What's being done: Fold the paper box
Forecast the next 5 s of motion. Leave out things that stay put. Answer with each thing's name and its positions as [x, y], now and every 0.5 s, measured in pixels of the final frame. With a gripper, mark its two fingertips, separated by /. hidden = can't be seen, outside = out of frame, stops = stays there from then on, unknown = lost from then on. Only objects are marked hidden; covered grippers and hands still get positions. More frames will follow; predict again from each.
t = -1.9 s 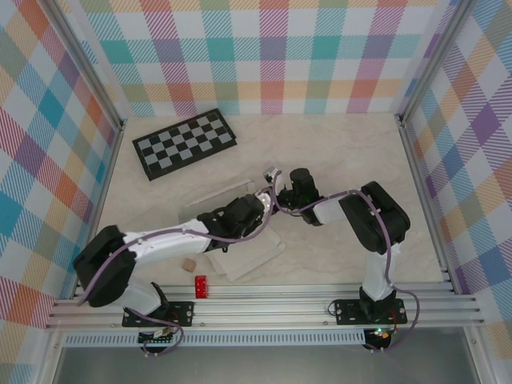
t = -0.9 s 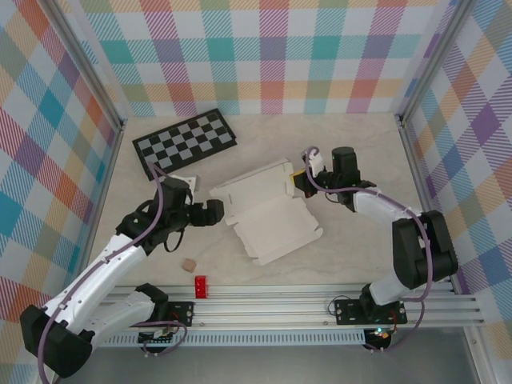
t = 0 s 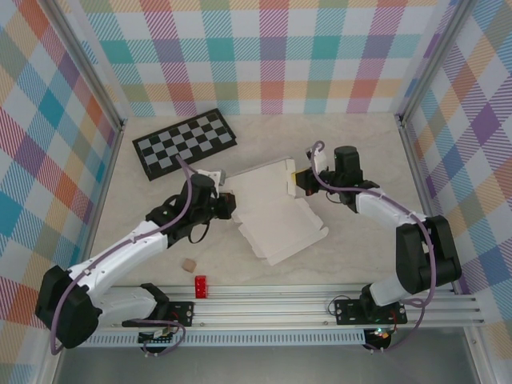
white paper box: [271, 210] [272, 214] [271, 218] [269, 221] [269, 222] [271, 222] [274, 226] [278, 234] [284, 237] [290, 241] [288, 241]
robot's left gripper: [233, 200]/[234, 200] [234, 201]/[234, 201] [238, 211]/[239, 212] [234, 214]/[235, 214] [234, 215]/[235, 215] [239, 214]/[239, 214] [240, 214]/[240, 214] [246, 209]/[246, 209] [261, 214]/[261, 214] [269, 215]/[269, 215] [266, 211]/[266, 212]
robot's right gripper: [292, 176]/[292, 176] [292, 185]/[292, 185] [284, 195]/[288, 194] [278, 197]/[282, 196] [279, 200]/[281, 200] [287, 199]/[288, 199] [287, 204]/[295, 203] [300, 181]/[313, 174] [287, 188]/[291, 173] [282, 203]/[284, 189] [285, 195]/[288, 185]

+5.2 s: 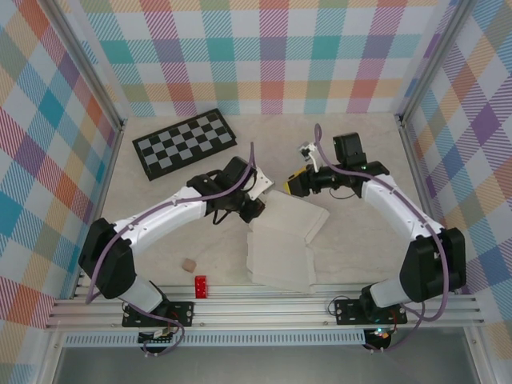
white paper box: [285, 240] [290, 238] [283, 234] [276, 226] [269, 199] [264, 183] [261, 183] [256, 194] [252, 201] [254, 199] [255, 197]
robot's left gripper: [260, 208]/[260, 209] [267, 214]/[267, 214] [263, 210]/[263, 210] [233, 198]/[256, 211] [206, 217]/[229, 212] [219, 210]/[239, 204] [241, 189]/[241, 189] [227, 204]/[227, 205] [225, 212]/[225, 212] [226, 208]/[226, 208] [230, 210]/[231, 210]
robot's right gripper: [284, 186]/[290, 180] [285, 204]/[290, 191] [287, 196]/[287, 195] [288, 191]/[288, 191] [296, 168]/[297, 168] [299, 163]/[299, 162] [291, 169]/[299, 164] [311, 155]/[324, 150] [308, 169]/[320, 167] [300, 177]/[309, 177] [299, 178]/[304, 176]

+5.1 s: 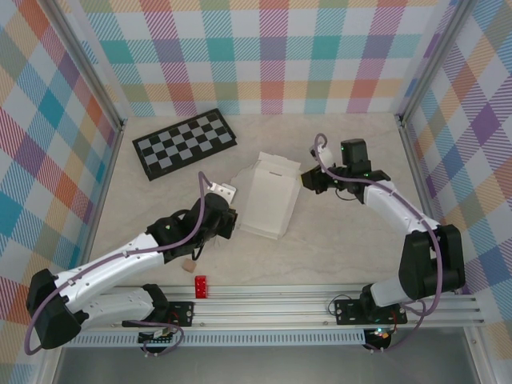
white paper box: [255, 197] [256, 201] [257, 205] [262, 206] [269, 206] [274, 210] [276, 214] [275, 214] [275, 213] [272, 210] [268, 207]
robot's left gripper: [230, 210]/[231, 210] [232, 211]/[232, 211] [238, 215]/[239, 215] [239, 216]/[239, 217] [241, 212]/[241, 212] [246, 217]/[246, 217] [247, 218]/[247, 218] [247, 219]/[247, 219] [248, 218]/[248, 218] [247, 218]/[247, 218] [234, 209]/[234, 209]
robot's right gripper: [299, 178]/[301, 177] [290, 187]/[291, 186] [290, 191]/[292, 189] [286, 194]/[290, 188] [281, 180]/[284, 171] [276, 185]/[277, 176] [279, 184]/[281, 172] [280, 184]/[281, 175] [283, 184]/[283, 184] [283, 194]/[285, 186] [306, 169]/[310, 160]

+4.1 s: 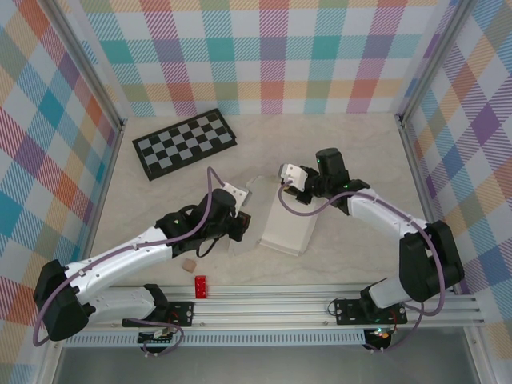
white paper box: [275, 213] [271, 209] [267, 206] [264, 203] [263, 203] [259, 207] [261, 212] [266, 217] [266, 216] [262, 211] [258, 206]
robot's left gripper: [248, 218]/[248, 218] [245, 218]/[245, 218] [232, 208]/[233, 208] [232, 206]/[232, 206] [234, 204]/[234, 204] [236, 205]/[237, 205] [238, 206]/[238, 206] [245, 207]/[245, 207] [250, 213]/[250, 213] [250, 196]/[251, 196] [251, 196]/[251, 196]
robot's right gripper: [282, 186]/[282, 185] [289, 182]/[291, 173] [309, 170]/[313, 162] [303, 175]/[307, 169] [292, 186]/[294, 179] [287, 193]/[289, 188] [284, 196]/[286, 191] [286, 201]/[290, 195] [289, 207]/[293, 201] [289, 198]/[294, 192] [284, 197]/[290, 191]

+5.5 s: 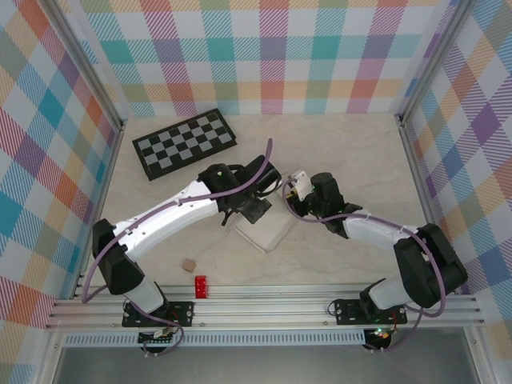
white paper box: [262, 214] [259, 216] [257, 220] [251, 224] [246, 228] stops
robot's left gripper: [256, 206]/[256, 206] [252, 208]/[253, 209] [257, 216]/[258, 216] [248, 223]/[248, 223] [249, 230]/[249, 231] [237, 225]/[237, 225] [240, 226]/[241, 226] [237, 220]/[238, 220] stops
robot's right gripper: [286, 197]/[292, 193] [282, 200]/[286, 196] [273, 202]/[278, 196] [264, 209]/[269, 202] [257, 212]/[261, 204] [255, 213]/[259, 205] [259, 212]/[262, 206] [261, 211]/[264, 206] [268, 198]/[275, 194] [285, 202]/[288, 202] [278, 212]/[280, 212]

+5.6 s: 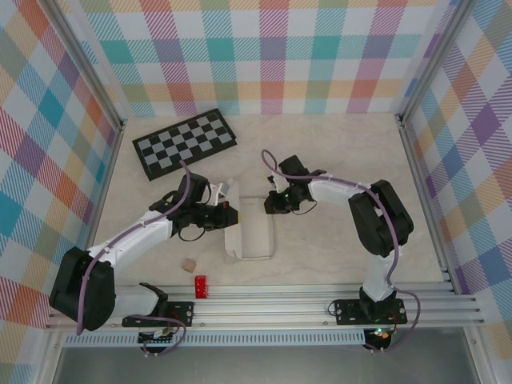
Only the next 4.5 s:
white paper box: [249, 224] [251, 222] [265, 232] [265, 231] [263, 230] [260, 230] [263, 234] [263, 236] [262, 238] [262, 240]
robot's left gripper: [239, 220]/[239, 220] [242, 220]/[243, 220] [249, 226]/[249, 226] [245, 218]/[246, 218] [242, 220]/[242, 220] [242, 209]/[243, 209] [248, 211]/[249, 211] [250, 215]/[250, 215] stops
robot's right gripper: [266, 212]/[268, 212] [257, 211]/[259, 211] [266, 187]/[270, 182] [279, 210]/[283, 208] [295, 196]/[301, 195] [284, 208]/[290, 207] [281, 216]/[286, 215] [279, 221]/[286, 219] [278, 226]/[286, 223] [275, 227]/[282, 224]

